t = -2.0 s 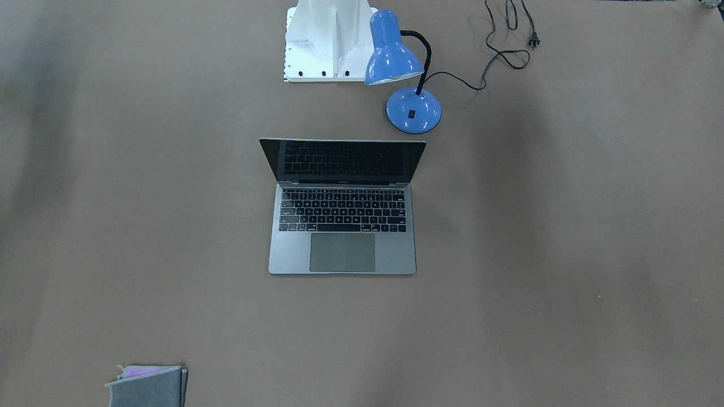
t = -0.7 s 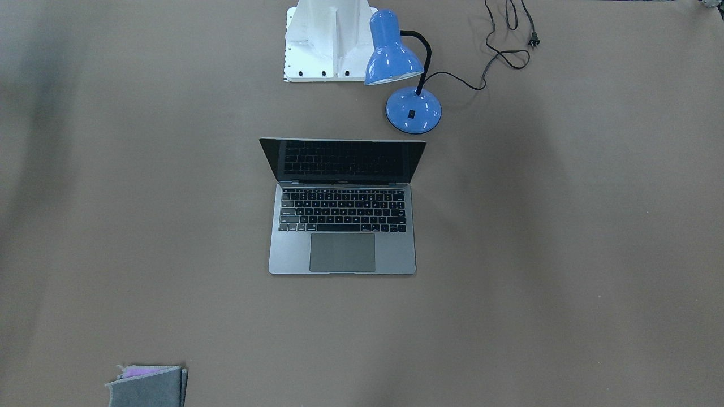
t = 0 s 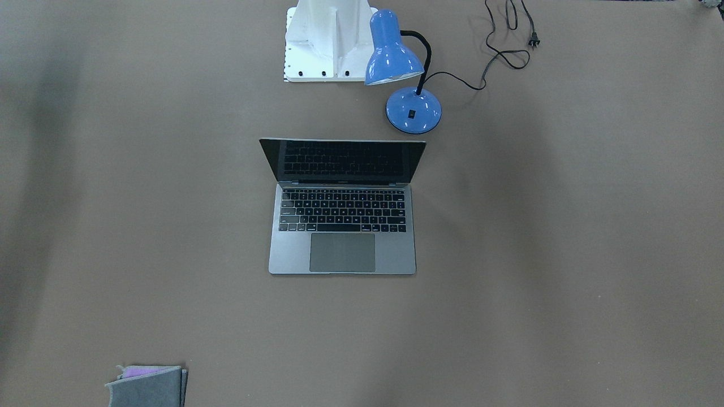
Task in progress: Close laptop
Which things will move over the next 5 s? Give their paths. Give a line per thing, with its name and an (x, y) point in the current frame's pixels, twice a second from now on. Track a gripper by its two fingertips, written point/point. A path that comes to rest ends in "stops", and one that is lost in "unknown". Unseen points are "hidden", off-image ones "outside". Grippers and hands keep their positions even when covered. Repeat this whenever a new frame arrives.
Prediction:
robot's left gripper: outside (704, 177)/(658, 149) (585, 156)/(550, 130) (515, 139)/(483, 115) (473, 121)/(466, 115) (445, 109)/(445, 109) (431, 116)/(431, 116) (418, 128)/(418, 128) (415, 133)/(415, 133) (414, 137)/(414, 137) (411, 149)/(411, 149)
robot's right gripper: outside (0, 131)/outside (82, 118)/(43, 131) (142, 96)/(111, 105) (165, 78)/(160, 80) (204, 75)/(204, 75) (263, 78)/(263, 78) (288, 97)/(288, 97) (284, 126)/(284, 126) (282, 141)/(282, 141) (281, 157)/(281, 157)

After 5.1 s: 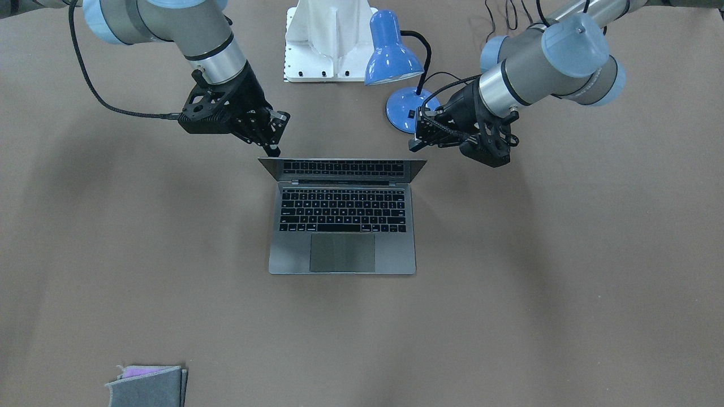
robot's left gripper: (411, 150)/(411, 150) (410, 168)/(410, 168) (406, 189)/(406, 189) (407, 217)/(407, 217) (411, 240)/(411, 240) (416, 251)/(416, 251) (417, 259)/(417, 259) (415, 259)/(415, 259) (423, 250)/(422, 250) (505, 223)/(483, 217) (679, 200)/(624, 184)
robot's right gripper: (280, 158)/(280, 158) (277, 178)/(277, 178) (276, 198)/(276, 198) (280, 215)/(280, 215) (286, 236)/(286, 236) (289, 250)/(289, 250) (288, 262)/(288, 262) (291, 262)/(291, 262) (271, 262)/(271, 262) (171, 243)/(158, 243) (46, 198)/outside

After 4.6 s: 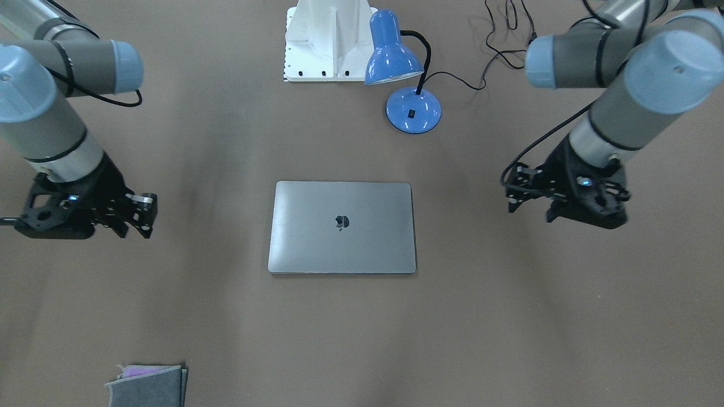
robot's left gripper: (544, 216)/(513, 208) (723, 193)/(667, 177) outside outside outside outside stops
robot's right gripper: (143, 234)/(119, 235) (4, 185)/outside outside outside outside outside outside stops

